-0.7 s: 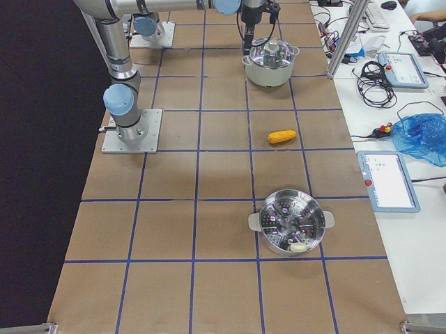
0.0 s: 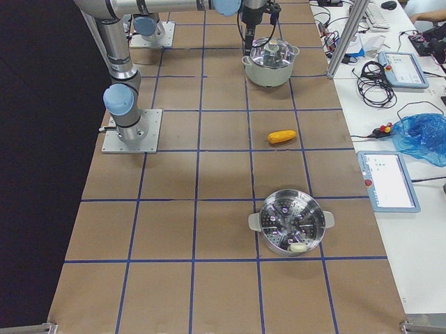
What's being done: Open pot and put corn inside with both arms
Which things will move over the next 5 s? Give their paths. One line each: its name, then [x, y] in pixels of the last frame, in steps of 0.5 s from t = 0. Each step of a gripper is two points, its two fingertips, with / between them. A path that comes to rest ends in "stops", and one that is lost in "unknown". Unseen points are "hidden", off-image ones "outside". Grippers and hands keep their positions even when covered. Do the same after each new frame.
yellow corn cob: [282, 136] [282, 136] [282, 136] [282, 136] [285, 131] [289, 123] [292, 115] [286, 96] [282, 83] [282, 80] [280, 61]
right gripper: [247, 56]/[247, 51] [263, 72]/[263, 66] [274, 97]/[274, 91] [284, 128]/[282, 121] [288, 136]/[287, 129] [290, 129]/[289, 122] [291, 122]/[291, 115] [285, 103]/[285, 96] [281, 90]/[281, 83] [280, 87]/[280, 80] [279, 67]/[278, 61]
left gripper: outside outside outside [270, 45]/[270, 39] [271, 46]/[271, 40] [273, 48]/[272, 43] [274, 49]/[273, 44] [273, 47]/[273, 43] [273, 41]/[273, 37] [274, 29]/[273, 25] outside

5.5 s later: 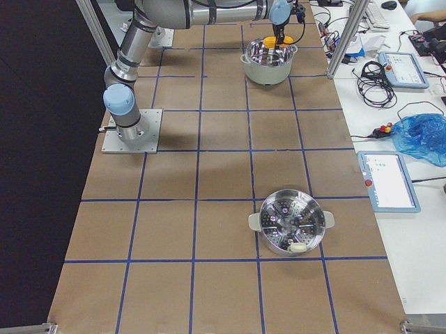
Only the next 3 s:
yellow corn cob: [278, 42] [276, 47] [273, 52] [270, 56] [268, 60] stops
right gripper: [277, 48]/[277, 42] [276, 53]/[275, 47] [273, 51]/[272, 45] [269, 47]/[269, 42] [265, 44]/[265, 38] [256, 46]/[256, 40] [245, 50]/[245, 44]

